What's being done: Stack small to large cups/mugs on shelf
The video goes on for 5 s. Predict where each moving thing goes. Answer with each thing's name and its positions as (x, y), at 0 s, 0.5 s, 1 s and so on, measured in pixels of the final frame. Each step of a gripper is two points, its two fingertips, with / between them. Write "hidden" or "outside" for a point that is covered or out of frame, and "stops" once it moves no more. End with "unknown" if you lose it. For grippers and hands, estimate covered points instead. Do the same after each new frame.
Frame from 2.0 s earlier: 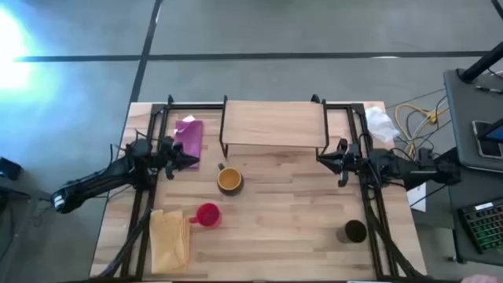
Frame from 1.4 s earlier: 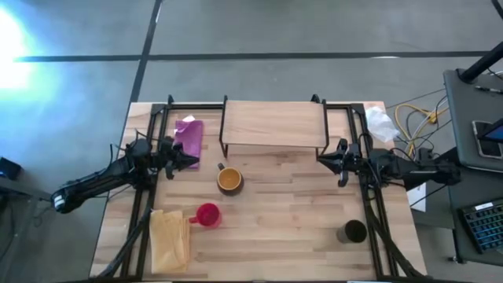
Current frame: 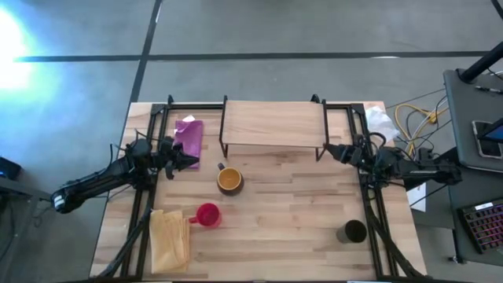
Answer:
dark gray tumbler: (352, 232) (352, 232) (352, 232) (352, 232) (352, 232) (352, 232) (352, 232) (351, 232) (348, 225) (307, 189) (293, 125)
robot's right gripper: (324, 144)/(323, 144) (369, 111)/(366, 110) (335, 128)/(336, 126) (353, 192)/(355, 190) (364, 216)/(371, 214) (361, 224)/(371, 221) (359, 225)/(369, 221) (355, 229)/(361, 227) (353, 219)/(353, 219) (314, 184)/(314, 184) (303, 123)/(303, 123)

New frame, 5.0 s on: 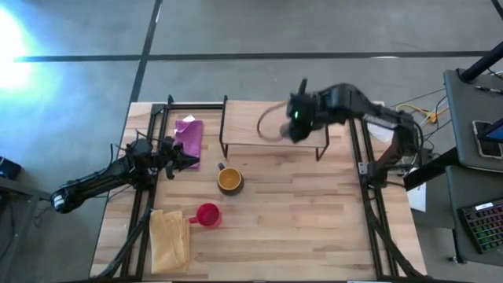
dark gray tumbler: (293, 125) (305, 116) (307, 118) (311, 120) stops
robot's left gripper: (201, 162)/(201, 162) (201, 162)/(201, 162) (201, 162)/(201, 162) (201, 162)/(201, 162) (201, 162)/(201, 162) (193, 144)/(193, 145) (168, 129)/(167, 129) (204, 158)/(204, 159) (211, 160)/(211, 160) (220, 157)/(220, 157) (219, 165)/(219, 165)
robot's right gripper: (303, 123)/(303, 123) (316, 110)/(316, 110) (315, 116)/(315, 116) (319, 116)/(322, 114) (319, 112)/(324, 110) (316, 110)/(321, 108) (316, 110)/(321, 108) (317, 111)/(322, 109) (318, 112)/(323, 109) (322, 113)/(327, 111) (325, 129)/(329, 126)

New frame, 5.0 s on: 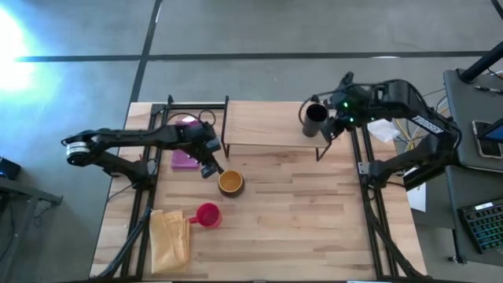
black mug with yellow interior: (231, 183) (231, 183) (232, 185) (234, 187) (235, 189) (236, 190) (237, 190) (241, 191) stops
robot's left gripper: (219, 165)/(219, 165) (214, 170)/(214, 170) (219, 162)/(219, 162) (217, 179)/(217, 179) (223, 185)/(223, 185) (219, 185)/(219, 185) (225, 189)/(225, 189) (230, 194)/(230, 194) (234, 203)/(234, 203) (231, 200)/(231, 200) (236, 201)/(236, 201)
robot's right gripper: (325, 129)/(329, 126) (321, 144)/(326, 140) (300, 194)/(304, 190) (259, 209)/(263, 207) (251, 208)/(254, 207) (250, 202)/(253, 202) (251, 196)/(254, 196) (251, 199)/(253, 198) (252, 195)/(255, 195) (253, 188)/(258, 186) (252, 183)/(259, 181)

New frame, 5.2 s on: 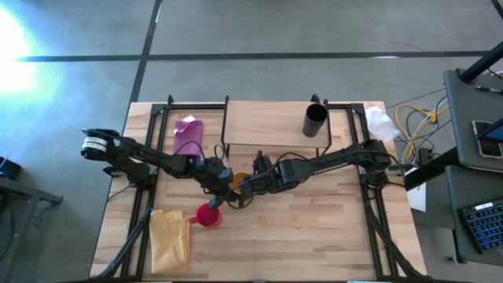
black mug with yellow interior: (241, 188) (242, 187) (243, 187) (246, 179) (250, 166) (254, 154) (261, 128) (263, 121) stops
robot's left gripper: (236, 201)/(236, 201) (225, 197)/(225, 197) (218, 188)/(218, 188) (216, 187)/(216, 187) (216, 187)/(216, 187) (219, 187)/(219, 187) (226, 182)/(226, 182) (227, 181)/(227, 181) (231, 132)/(231, 132) (249, 115)/(249, 115) (246, 119)/(246, 119)
robot's right gripper: (251, 184)/(258, 182) (252, 181)/(258, 179) (250, 179)/(256, 177) (250, 181)/(254, 180) (256, 175)/(257, 174) (268, 145)/(268, 145) (277, 113)/(277, 113) (273, 109)/(274, 108) (273, 109)/(274, 108) (271, 110)/(273, 109) (267, 107)/(271, 105)

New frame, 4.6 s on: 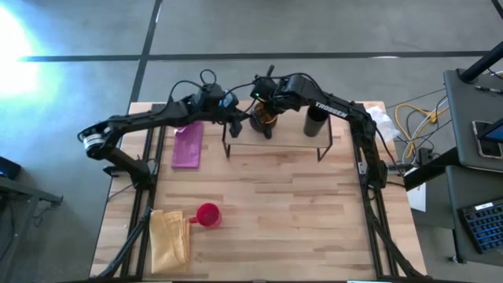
black mug with yellow interior: (263, 119) (264, 118) (267, 118) (274, 117) (277, 116) stops
robot's left gripper: (249, 116)/(249, 116) (247, 119)/(247, 119) (252, 119)/(252, 119) (263, 114)/(263, 114) (262, 117)/(262, 117) (259, 112)/(259, 112) (262, 113)/(262, 113) (264, 115)/(264, 115) (264, 115)/(264, 115) (264, 116)/(264, 116) (263, 108)/(263, 108)
robot's right gripper: (270, 109)/(272, 108) (267, 106)/(271, 104) (274, 99)/(280, 96) (285, 98)/(291, 96) (298, 86)/(299, 85) (286, 93)/(286, 93) (288, 101)/(288, 101) (289, 103)/(289, 103) (287, 108)/(287, 108) (288, 102)/(288, 102) (285, 98)/(285, 98)

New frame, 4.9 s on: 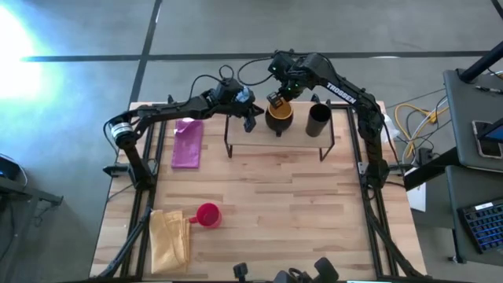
robot's left gripper: (264, 110)/(264, 110) (266, 112)/(266, 112) (267, 117)/(267, 117) (256, 111)/(256, 111) (209, 151)/(209, 152) (193, 173)/(193, 177) (204, 190)/(204, 194) (205, 202)/(205, 206) (209, 203)/(209, 207) (213, 203)/(213, 204) (211, 197)/(212, 199)
robot's right gripper: (285, 97)/(285, 97) (282, 102)/(282, 102) (284, 104)/(284, 104) (282, 91)/(282, 91) (282, 83)/(288, 79) (295, 86)/(304, 80) (304, 94)/(313, 88) (307, 102)/(316, 95) stops

